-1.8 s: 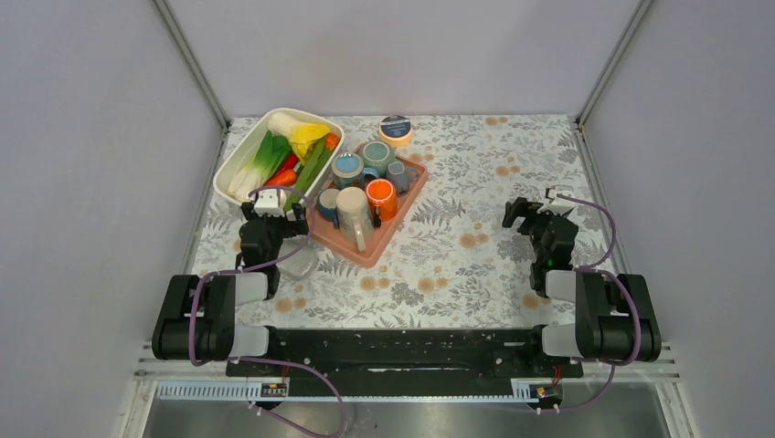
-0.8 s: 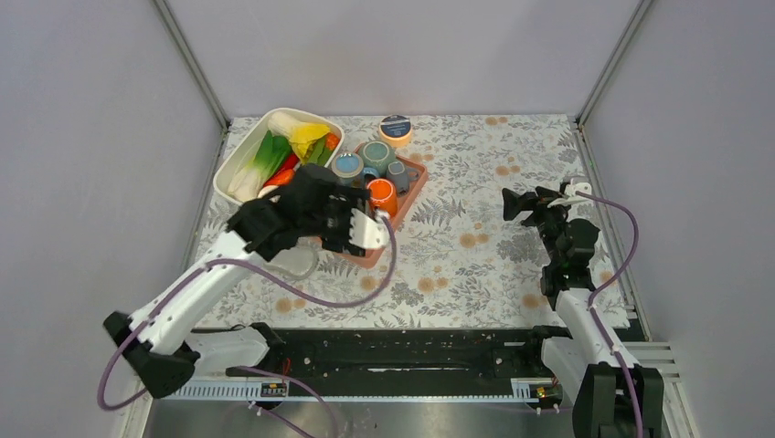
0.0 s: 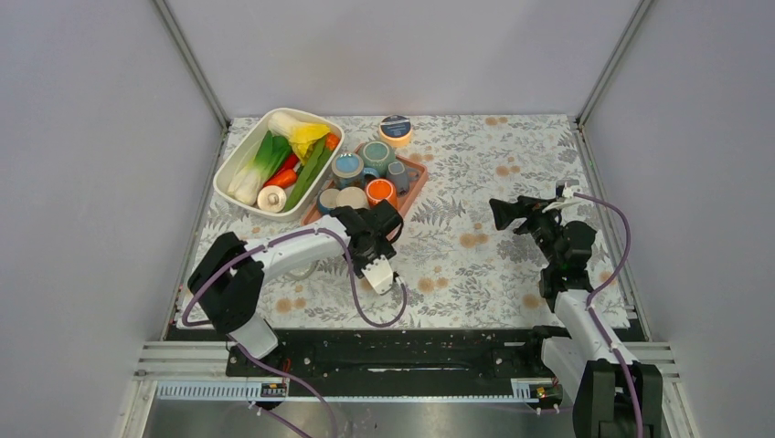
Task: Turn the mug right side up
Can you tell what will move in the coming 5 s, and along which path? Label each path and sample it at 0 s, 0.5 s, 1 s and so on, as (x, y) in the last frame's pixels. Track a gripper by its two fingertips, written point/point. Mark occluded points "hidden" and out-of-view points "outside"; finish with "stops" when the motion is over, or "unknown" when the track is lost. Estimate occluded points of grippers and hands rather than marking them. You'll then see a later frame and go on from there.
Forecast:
cream floral mug: (354, 214) (348, 218) (360, 222) (373, 225) (386, 225) (409, 227) (434, 230) hidden (582, 238) stops
robot's left gripper: (368, 234)/(351, 246) (365, 234)/(359, 238) (382, 222)/(380, 228) (380, 205)/(383, 210) (394, 211)/(396, 216) (392, 201)/(400, 215) (367, 169)/(386, 199) (342, 181)/(356, 215) (320, 199)/(339, 221) (316, 214)/(335, 222) (324, 222)/(333, 226)
robot's right gripper: (492, 198)/(518, 196) (491, 197)/(517, 194) (483, 201)/(504, 199) (417, 244)/(432, 235) (400, 233)/(412, 224) (409, 229)/(410, 228) (468, 224)/(471, 223) (555, 228)/(558, 228) (562, 230)/(567, 232) (554, 218)/(582, 227) (547, 211)/(576, 221)

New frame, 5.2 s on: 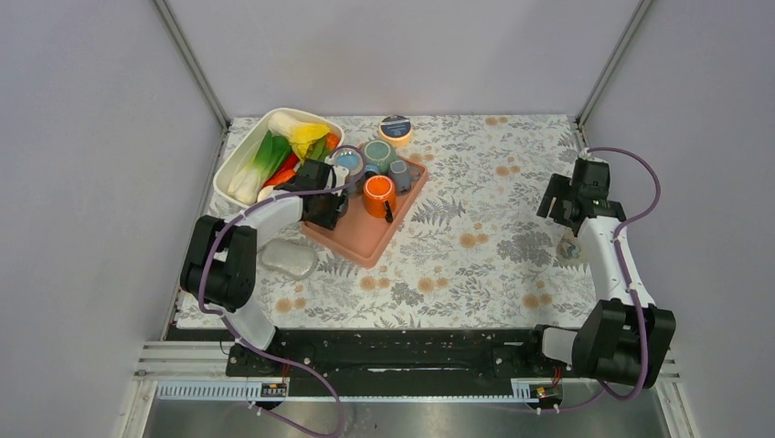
dark blue mug: (332, 207) (338, 193) (344, 180) (359, 172) (383, 184) (398, 188) hidden (442, 282) stops
robot's left gripper: (321, 219)/(334, 224) (325, 221)/(328, 222) (328, 219)/(331, 220) (351, 197)/(354, 198) (375, 211)/(376, 213) (357, 205)/(374, 226) (320, 202)/(344, 223) (328, 211)/(344, 236) (352, 224)/(352, 256) (398, 200)/(380, 229) (390, 209)/(383, 217)
robot's right gripper: (544, 211)/(574, 221) (530, 208)/(560, 215) (477, 199)/(511, 199) (381, 214)/(401, 202) (366, 200)/(373, 192) (401, 190)/(403, 189) (435, 266)/(439, 264) (431, 293)/(434, 291) (415, 298)/(438, 283) (441, 265)/(470, 256) (439, 270)/(466, 261)

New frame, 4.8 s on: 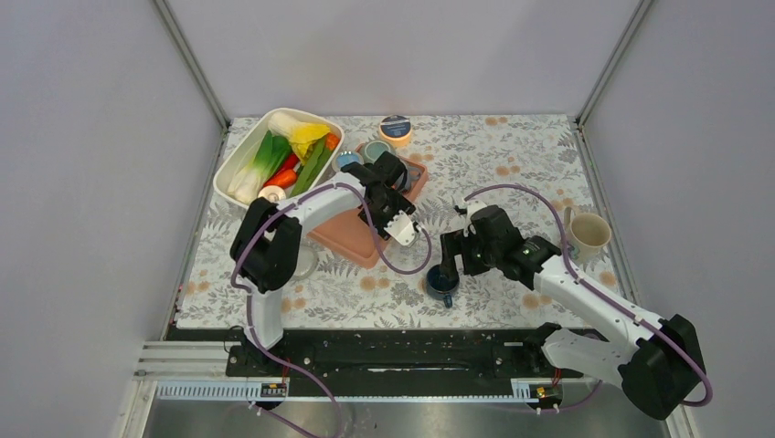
orange mug: hidden (372, 203) (365, 203) (366, 204) (376, 210) (383, 222) (384, 232) (382, 229) (360, 216) (325, 199) (279, 212)
robot's left gripper: (393, 207)/(379, 222) (388, 209)/(386, 211) (386, 197)/(386, 201) (373, 186)/(375, 188) (382, 178)/(384, 180) (359, 172)/(375, 188) (388, 180)/(402, 213) (377, 196)/(382, 211) (373, 200)/(374, 203) (318, 187)/(319, 189) (209, 211)/(212, 212)
robot's right gripper: (441, 269)/(469, 260) (438, 268)/(466, 259) (438, 255)/(464, 244) (394, 237)/(418, 226) (373, 221)/(378, 217) (390, 249)/(391, 248) (387, 245)/(387, 244) (388, 234)/(388, 233) (390, 246)/(388, 223) (387, 250)/(392, 218) (386, 249)/(401, 216)

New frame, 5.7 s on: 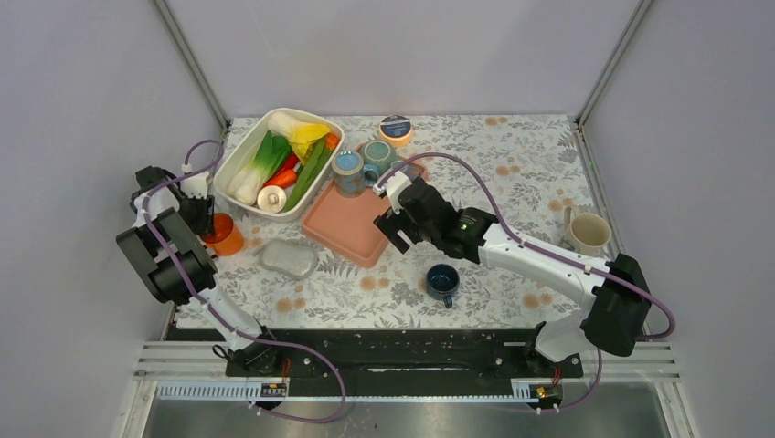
light blue patterned mug with yellow interior: (350, 173) (350, 173) (350, 174) (351, 178) (350, 183) (348, 188) (346, 193) (345, 193) (368, 197) (389, 190) (459, 188)
robot's left gripper: (202, 232)/(214, 233) (207, 196)/(228, 202) (369, 143)/(375, 170) (372, 159)/(373, 176) (364, 171)/(365, 189) (361, 183)/(360, 195) (361, 185)/(360, 191) (354, 178)/(357, 183) (375, 177)/(378, 181) (375, 161)/(385, 174) (333, 145)/(357, 166)
robot's right gripper: (394, 233)/(419, 207) (414, 237)/(441, 216) (439, 247)/(469, 231) (440, 250)/(470, 233) (438, 252)/(466, 235) (435, 255)/(462, 237) (434, 256)/(460, 237) (401, 242)/(427, 228) (371, 219)/(388, 208) (380, 208)/(381, 206) (456, 196)/(458, 196)

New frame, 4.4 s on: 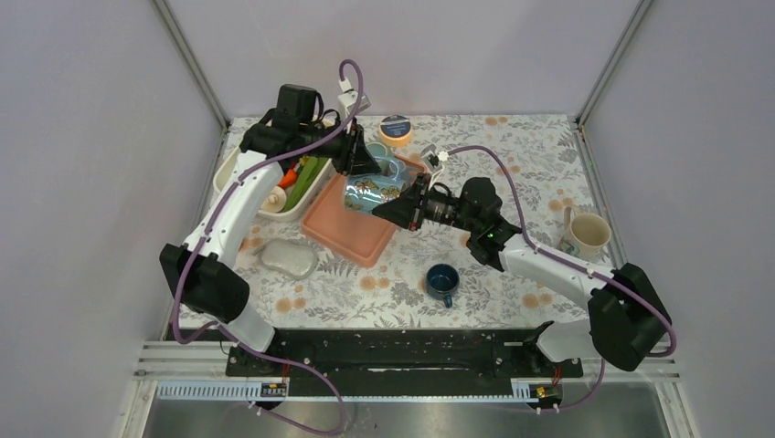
light blue patterned mug with yellow interior: (375, 190) (445, 188) (501, 182) (546, 177) (546, 177) (546, 177) (546, 177) (546, 177) hidden hidden (547, 173)
small gray mug: (400, 177) (400, 177) (400, 177) (400, 177) (400, 177) (400, 179) (392, 188) (390, 190) (389, 197) (389, 200) (384, 202)
robot's left gripper: (379, 166)/(382, 170) (336, 140)/(360, 161) (325, 164)/(348, 187) (334, 168)/(354, 191) (398, 142)/(412, 169) (403, 159)/(413, 175) (397, 175)/(404, 188) (399, 177)/(404, 192) (396, 184)/(401, 208) (399, 188)/(402, 203) (398, 192)/(398, 193)
robot's right gripper: (374, 208)/(375, 207) (439, 206)/(442, 205) (506, 175)/(508, 174) (525, 176)/(536, 175) (521, 169)/(550, 169) (522, 175)/(553, 176) (500, 176)/(532, 174) (489, 186)/(520, 183) (488, 188)/(519, 185) (485, 189)/(517, 185) (457, 201)/(486, 194)

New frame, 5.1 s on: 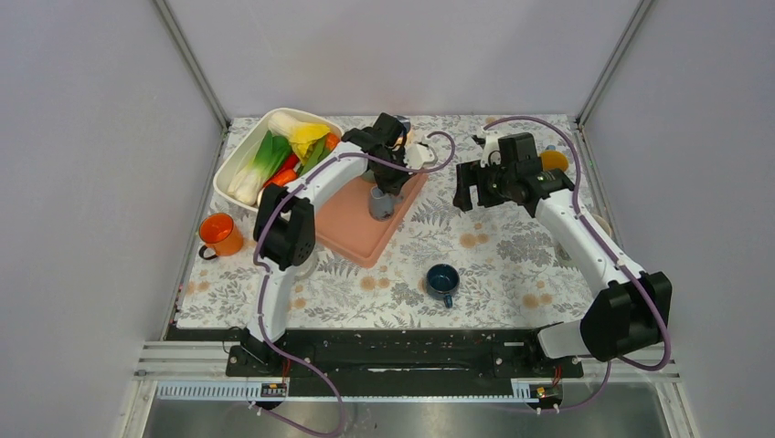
small gray mug: (383, 202) (379, 197) (374, 190) (376, 183) (389, 180) (396, 173) hidden hidden hidden (377, 287) (377, 287)
robot's left gripper: (397, 192)/(398, 193) (394, 195)/(396, 202) (393, 195)/(394, 198) (394, 163)/(396, 165) (408, 162)/(410, 163) (395, 142)/(411, 157) (337, 129)/(362, 148) (334, 139)/(356, 161) (374, 137)/(384, 167) (395, 144)/(397, 174) (394, 165)/(394, 172)
robot's right gripper: (454, 202)/(483, 196) (452, 205)/(480, 199) (450, 212)/(477, 204) (406, 212)/(426, 205) (390, 182)/(397, 184) (401, 181)/(402, 180) (380, 261)/(381, 260) (380, 306)/(380, 302) (378, 308)/(379, 273) (431, 290)/(444, 256) (427, 287)/(441, 253)

